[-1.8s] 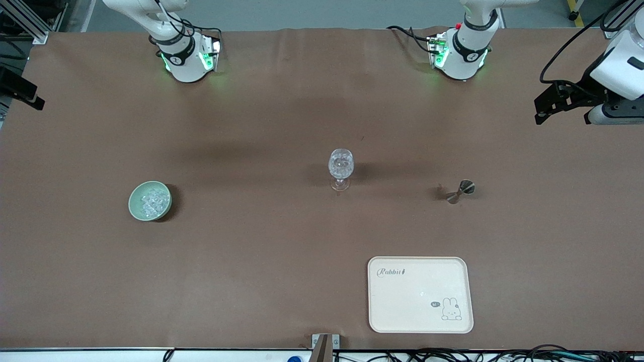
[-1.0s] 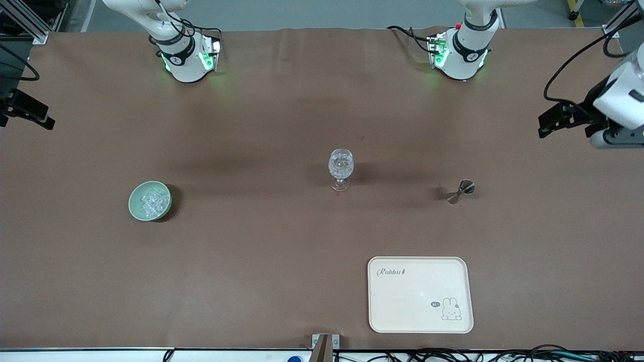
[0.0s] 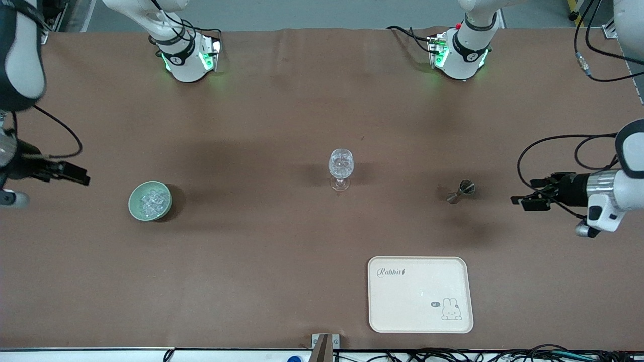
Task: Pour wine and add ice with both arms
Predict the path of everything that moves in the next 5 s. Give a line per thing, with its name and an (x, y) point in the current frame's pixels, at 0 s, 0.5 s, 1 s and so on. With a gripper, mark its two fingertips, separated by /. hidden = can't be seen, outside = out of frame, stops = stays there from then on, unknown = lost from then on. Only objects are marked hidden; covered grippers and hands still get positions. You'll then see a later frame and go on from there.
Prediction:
steel jigger: (461, 191) (461, 191) (461, 191) (461, 191) (461, 191) (461, 191) (452, 192) (430, 196) (406, 189) (380, 173) (363, 165)
clear ice cube: (155, 200) (155, 200) (155, 200) (155, 200) (155, 200) (155, 200) (149, 201) (134, 204) (112, 200) (86, 173) (71, 147)
robot's left gripper: (513, 200)/(530, 184) (490, 207)/(500, 186) (472, 210)/(477, 189) (463, 206)/(468, 186) (458, 203)/(463, 186) (454, 199)/(457, 187) (453, 196)/(454, 191) (434, 207)/(435, 201) (399, 196)/(400, 189) (383, 182)/(385, 175) (370, 173)/(372, 166)
robot's right gripper: (50, 178)/(86, 181) (86, 198)/(116, 201) (118, 203)/(145, 205) (133, 199)/(154, 201) (139, 198)/(154, 199) (142, 200)/(154, 201) (143, 201)/(151, 202) (134, 207)/(143, 208) (103, 200)/(114, 201) (77, 170)/(89, 171) (66, 136)/(78, 137)

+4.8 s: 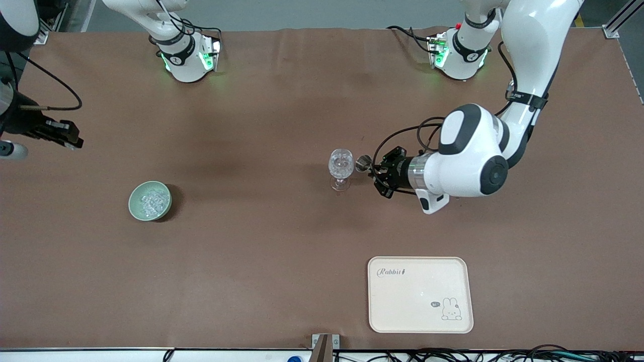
steel jigger: (364, 166) (359, 163) (354, 160) (352, 159) (352, 159) (351, 158) (351, 157) (351, 156) (350, 155) (358, 163) (383, 184)
clear ice cube: (73, 147) (65, 147) (57, 148) (64, 147) (64, 147) (64, 147) (66, 147) (66, 147) (67, 147) (70, 147) (79, 147)
robot's left gripper: (371, 175)/(373, 168) (366, 169)/(368, 163) (365, 168)/(367, 162) (364, 167)/(366, 160) (365, 168)/(367, 162) (363, 167)/(365, 161) (366, 169)/(367, 163) (365, 167)/(366, 160) (366, 167)/(368, 160) (363, 166)/(365, 160) (389, 193)/(391, 185)
robot's right gripper: (68, 142)/(80, 143) (64, 136)/(76, 137) (50, 143)/(63, 143) (59, 143)/(72, 143) (60, 143)/(73, 144) (60, 143)/(73, 144) (61, 143)/(73, 144) (62, 143)/(74, 144) (62, 143)/(74, 143) (64, 144)/(76, 144) (72, 144)/(85, 143)

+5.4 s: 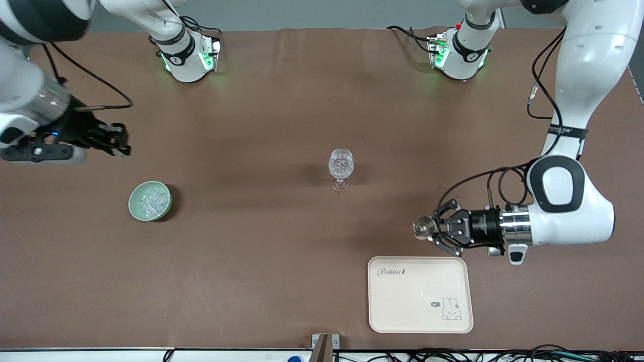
steel jigger: (423, 228) (439, 263) (444, 275) stops
clear ice cube: (122, 155) (229, 160) (307, 157) (343, 152) (347, 155) (345, 159) (342, 163) stops
robot's left gripper: (418, 235)/(418, 227) (435, 272)/(433, 264) (441, 282)/(439, 275) (440, 285)/(437, 278) (443, 289)/(435, 273) (454, 292)/(443, 264) (472, 286)/(468, 258) (462, 276)/(471, 251) (465, 263)/(485, 243) (484, 242)/(514, 228) (524, 217)/(565, 211)
robot's right gripper: (118, 152)/(130, 152) (221, 160)/(232, 160) (291, 157)/(302, 159) (331, 153)/(341, 154) (338, 152)/(347, 153) (337, 157)/(352, 159) (323, 160)/(351, 165) (241, 168)/(274, 176) (117, 162)/(151, 171) (69, 141)/(105, 147) (49, 130)/(86, 133)

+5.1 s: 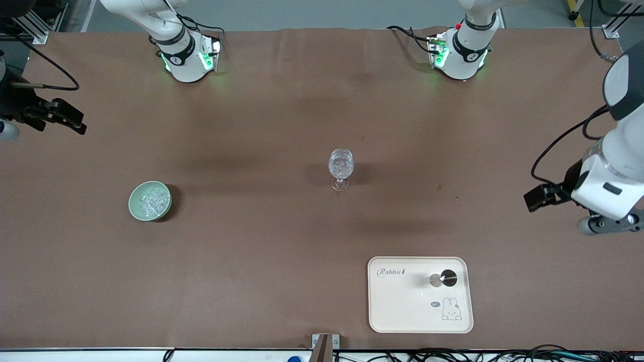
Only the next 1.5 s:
robot's left gripper: (530, 209)/(573, 203) (528, 156)/(571, 152) (526, 121)/(569, 118) (534, 114)/(578, 113)
robot's right gripper: (45, 128)/(83, 131) (36, 122)/(74, 124) (35, 123)/(73, 124) (25, 124)/(65, 124)

